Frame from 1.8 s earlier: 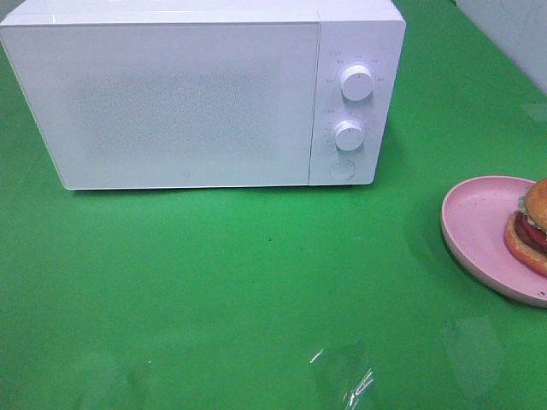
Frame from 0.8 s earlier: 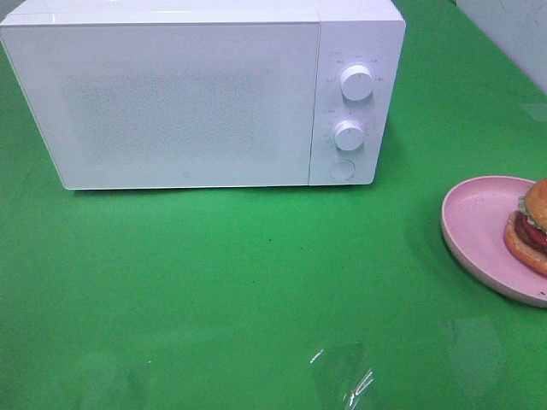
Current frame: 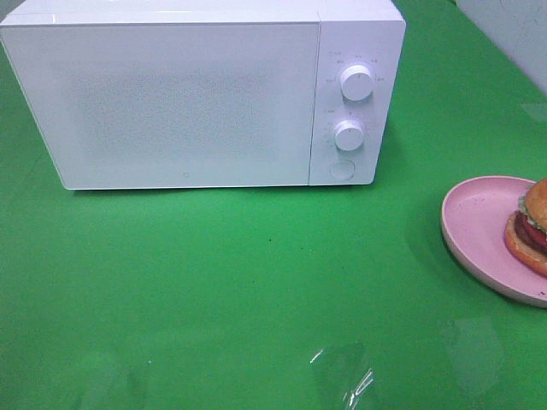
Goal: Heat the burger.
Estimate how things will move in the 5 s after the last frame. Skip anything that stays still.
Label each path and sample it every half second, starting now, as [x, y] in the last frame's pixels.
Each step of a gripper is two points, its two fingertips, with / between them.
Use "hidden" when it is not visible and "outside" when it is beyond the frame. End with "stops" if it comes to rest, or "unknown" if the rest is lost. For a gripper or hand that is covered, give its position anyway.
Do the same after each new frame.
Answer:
white microwave door: [171, 106] [171, 106] [171, 106] [171, 106] [171, 106] [171, 106] [171, 106] [171, 106] [171, 106] [144, 132] [109, 165]
right gripper: outside outside [534, 92]/[537, 80] [452, 103]/[453, 92] [370, 124]/[372, 113] [292, 147]/[297, 136] [322, 129]/[332, 120] [338, 126]/[350, 119] [340, 129]/[353, 122] [347, 124]/[360, 118] [356, 118]/[370, 112]

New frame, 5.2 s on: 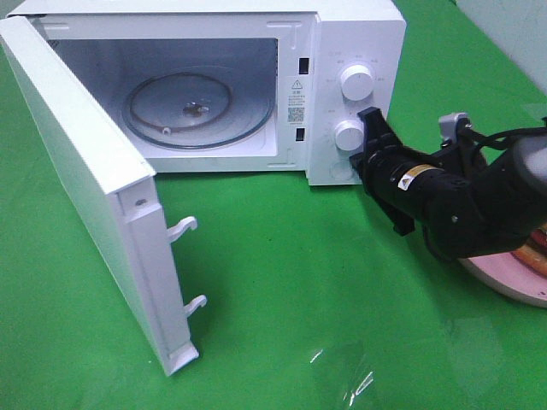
white microwave door: [96, 178] [73, 186] stops
pink plate: [526, 241] [526, 241] [526, 241] [526, 241] [526, 241] [528, 241] [534, 240] [539, 237] [524, 232] [496, 227] [432, 247]
burger: [543, 227] hidden [543, 227] [543, 227] [543, 227] [543, 227] [545, 226] [545, 222] [536, 211] [518, 196] [441, 201]
right gripper: [360, 115]/[373, 109] [338, 160]/[347, 149] [334, 182]/[336, 171] [365, 204]/[388, 189] [396, 227]/[441, 206] [426, 247]/[482, 224] [448, 256]/[476, 241] [458, 256]/[476, 243] [454, 264]/[471, 250] [443, 280]/[460, 266] [437, 318]/[442, 298]

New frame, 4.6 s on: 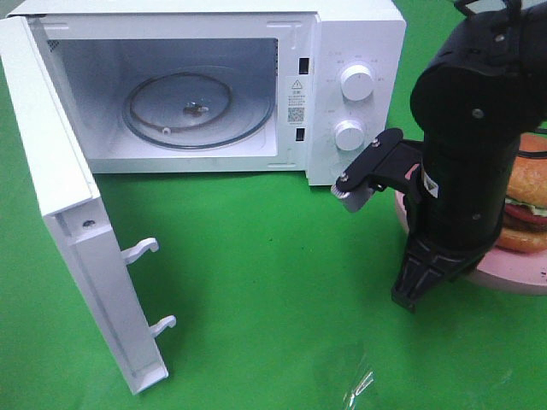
pink plate: [491, 225] [417, 252] [320, 252] [275, 240] [230, 229] [194, 187] [169, 148] [187, 125] [202, 107] [206, 113] [204, 117]
burger: [515, 193] [422, 202] [309, 202] [269, 191] [228, 180] [194, 141] [169, 106] [184, 89] [199, 77] [205, 81] [203, 86]
right gripper: [441, 284]/[458, 269] [436, 326]/[438, 306] [389, 295]/[386, 269] [347, 278]/[344, 254] [306, 261]/[303, 239] [268, 214]/[265, 196] [237, 173]/[234, 156] [234, 152]/[231, 135] [231, 137]/[230, 120] [232, 146]/[232, 124] [232, 156]/[236, 123]

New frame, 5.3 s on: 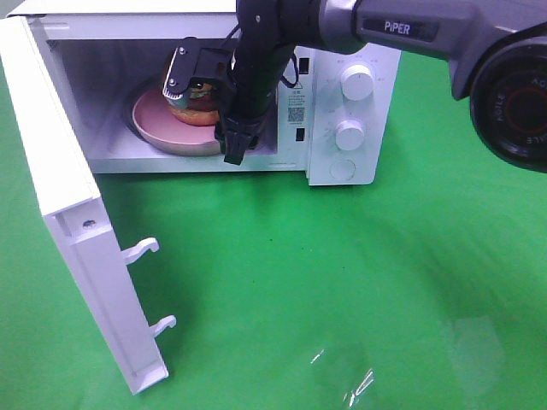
pink plate: [203, 120] [203, 120] [206, 128] stops
burger: [202, 89] [202, 89] [201, 98] stops
right gripper: [232, 161]/[238, 122] [214, 160]/[243, 130] [217, 169]/[248, 143] [216, 175]/[253, 154] [232, 180]/[268, 163] outside outside outside outside outside outside

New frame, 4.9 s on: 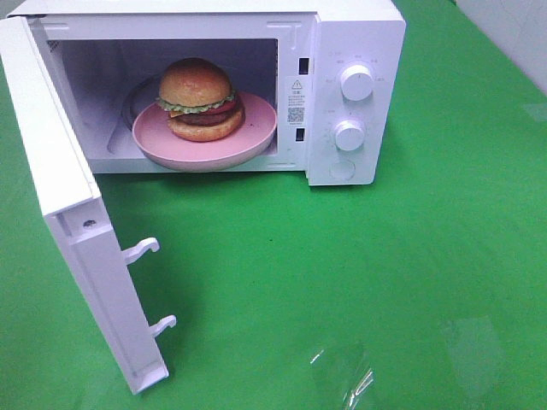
white microwave door: [73, 186] [73, 186] [73, 186] [73, 186] [73, 186] [73, 186] [73, 186] [83, 183] [117, 156] [162, 116] [171, 108]
left gripper: outside outside outside outside outside outside outside [44, 158]/[48, 144] [81, 149]/[86, 136] [145, 133]/[149, 122] [197, 119]/[203, 107]

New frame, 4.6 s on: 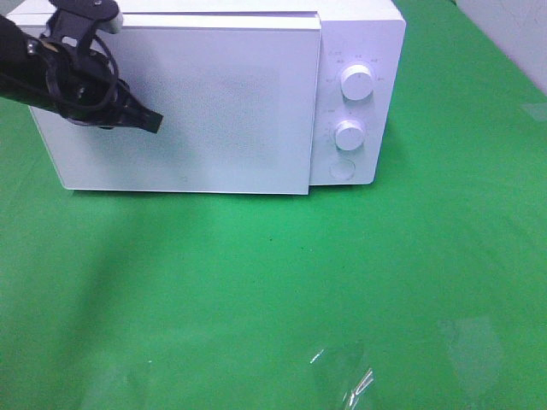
left gripper: [157, 130]/[162, 119] [207, 116]/[213, 104] [257, 103]/[264, 90] [222, 91]/[231, 79] [104, 83]/[117, 71] outside outside outside outside outside outside

